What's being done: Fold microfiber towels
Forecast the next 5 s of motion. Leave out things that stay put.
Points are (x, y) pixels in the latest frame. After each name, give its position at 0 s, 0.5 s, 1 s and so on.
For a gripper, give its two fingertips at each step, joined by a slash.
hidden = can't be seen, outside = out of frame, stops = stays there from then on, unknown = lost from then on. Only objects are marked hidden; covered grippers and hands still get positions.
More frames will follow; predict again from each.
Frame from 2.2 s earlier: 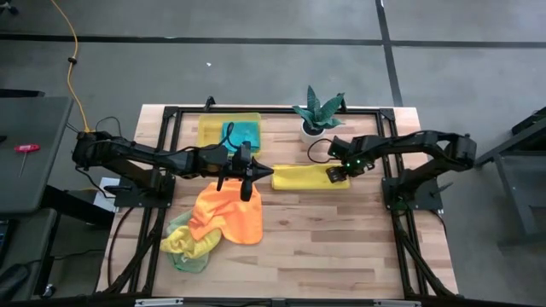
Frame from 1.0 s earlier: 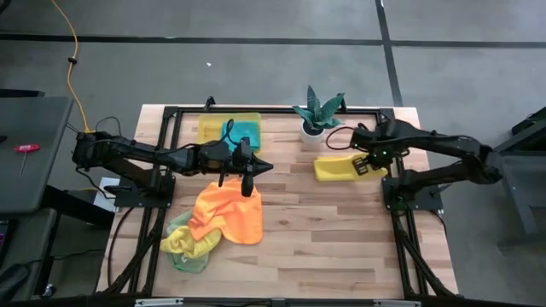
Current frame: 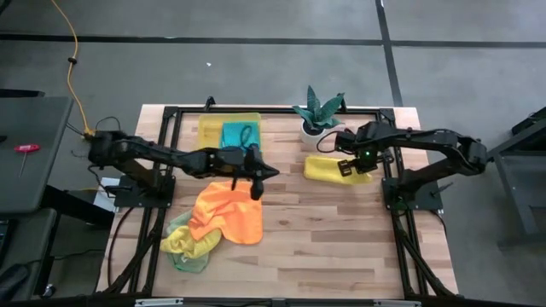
yellow microfiber towel: (337, 171) (338, 171) (338, 173) (335, 182) (328, 191) (324, 188) (316, 187) (310, 187) stops
robot's left gripper: (280, 173)/(280, 173) (311, 175)/(311, 175) (313, 173)/(313, 173) (313, 199)/(313, 199) (314, 203)/(314, 203) (310, 193)/(310, 193) (292, 187)/(292, 187) (286, 188)/(286, 188) (281, 199)/(281, 199) (281, 197)/(281, 197) (287, 187)/(287, 187)
robot's right gripper: (363, 173)/(363, 173) (363, 175)/(363, 175) (360, 174)/(360, 174) (357, 179)/(357, 179) (340, 183)/(340, 183) (340, 183)/(340, 183) (331, 181)/(331, 181) (332, 181)/(332, 181) (332, 181)/(332, 181) (332, 182)/(332, 182) (322, 184)/(322, 184)

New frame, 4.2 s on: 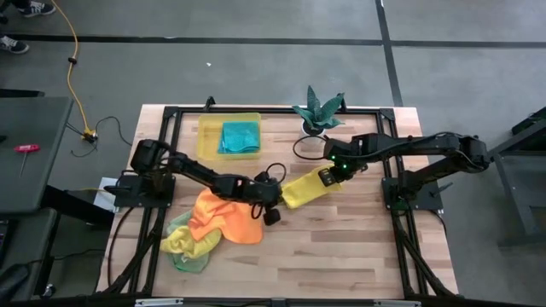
yellow microfiber towel: (310, 187) (309, 186) (308, 186) (307, 186) (307, 186) (307, 187) (307, 187) (307, 187) (305, 187) (298, 185) (284, 181)
robot's left gripper: (283, 199)/(283, 199) (285, 194)/(285, 194) (287, 188)/(287, 188) (287, 188)/(287, 188) (287, 187)/(287, 187) (280, 178)/(280, 178) (272, 170)/(272, 170) (263, 162)/(263, 162) (263, 162)/(263, 162) (259, 147)/(259, 147) (255, 142)/(257, 151)
robot's right gripper: (332, 181)/(332, 181) (332, 185)/(332, 185) (316, 185)/(316, 185) (301, 189)/(301, 189) (297, 192)/(303, 189) (316, 187)/(324, 181) (332, 191)/(341, 187) (322, 187)/(330, 187) (314, 193)/(322, 192) (305, 187)/(305, 187) (293, 178)/(293, 178)

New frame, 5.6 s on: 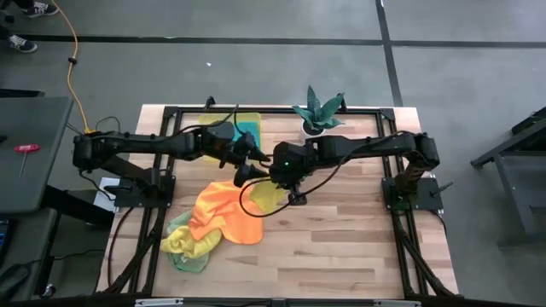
yellow microfiber towel: (268, 193) (265, 187) (264, 188) (252, 155) (245, 135) stops
robot's left gripper: (270, 163)/(269, 176) (271, 175)/(268, 189) (268, 178)/(267, 179) (251, 148)/(251, 148) (232, 118)/(232, 118) (245, 123)/(245, 123) (250, 125)/(250, 125) (242, 128)/(242, 128) (242, 128)/(242, 128) (243, 120)/(248, 123) (240, 106)/(245, 113)
robot's right gripper: (277, 186)/(277, 186) (274, 179)/(274, 179) (274, 178)/(274, 178) (291, 160)/(291, 150) (300, 144)/(303, 133) (301, 144)/(304, 133) (301, 144)/(304, 133) (300, 144)/(304, 133) (296, 142)/(300, 131) stops

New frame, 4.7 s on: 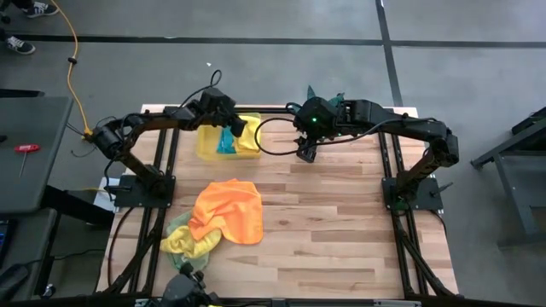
robot's left gripper: (240, 117)/(247, 122) (243, 117)/(244, 119) (243, 132)/(243, 132) (245, 126)/(245, 126) (240, 121)/(240, 121) (234, 171)/(234, 171) (222, 205)/(221, 211) (204, 234)/(201, 248) (200, 230)/(201, 243) (193, 217)/(196, 227) (190, 204)/(192, 212)
robot's right gripper: (295, 141)/(299, 130) (295, 141)/(299, 130) (295, 141)/(299, 131) (295, 141)/(299, 130) (300, 144)/(303, 133) (306, 160)/(309, 150) (306, 167)/(310, 158) (306, 166)/(309, 156) stops

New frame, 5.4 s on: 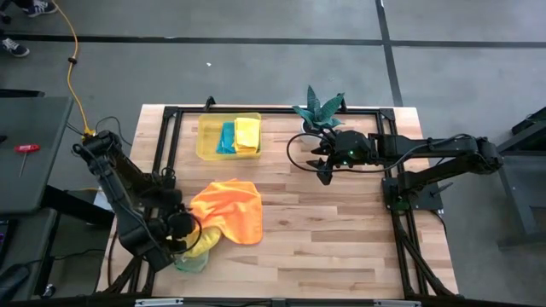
orange microfiber towel: (229, 211) (229, 211) (229, 211) (229, 211) (228, 210) (226, 205) (229, 194) (232, 184) stops
robot's left gripper: (191, 209)/(192, 218) (191, 230)/(191, 240) (193, 226)/(193, 237) (192, 225)/(192, 229) (189, 217)/(189, 217) (196, 181)/(196, 181) (231, 153)/(231, 153) (237, 145)/(237, 145) (239, 146)/(239, 146) stops
robot's right gripper: (307, 162)/(311, 153) (307, 162)/(311, 153) (307, 162)/(311, 153) (307, 162)/(312, 153) (307, 162)/(312, 153) (302, 170)/(305, 160) (291, 188)/(291, 177) (284, 205)/(286, 195) (277, 205)/(280, 195) (277, 206)/(277, 195) (276, 209)/(274, 199)

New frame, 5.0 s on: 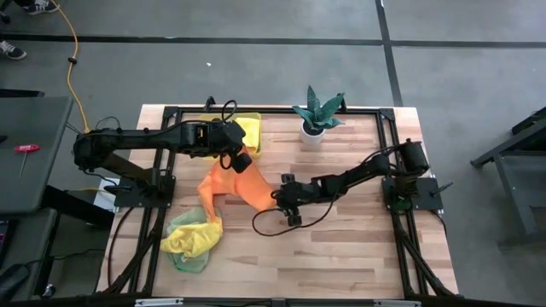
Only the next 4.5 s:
orange microfiber towel: (235, 182) (235, 182) (235, 182) (239, 180) (264, 165) (284, 153) (296, 137) (306, 142) (304, 165) (299, 190)
robot's left gripper: (242, 144)/(242, 144) (242, 143)/(242, 143) (242, 143)/(242, 143) (240, 138)/(240, 138) (246, 132)/(246, 132) (258, 125)/(258, 125) (270, 108)/(270, 108) (275, 116)/(275, 116) (275, 167)/(275, 167) (262, 217)/(262, 217)
robot's right gripper: (276, 209)/(274, 199) (275, 210)/(274, 199) (276, 206)/(276, 203) (284, 199)/(284, 199) (306, 162)/(306, 162) (334, 140)/(334, 140) (349, 122)/(349, 122) (354, 124)/(354, 124) (342, 169)/(342, 169) (334, 220)/(334, 220)

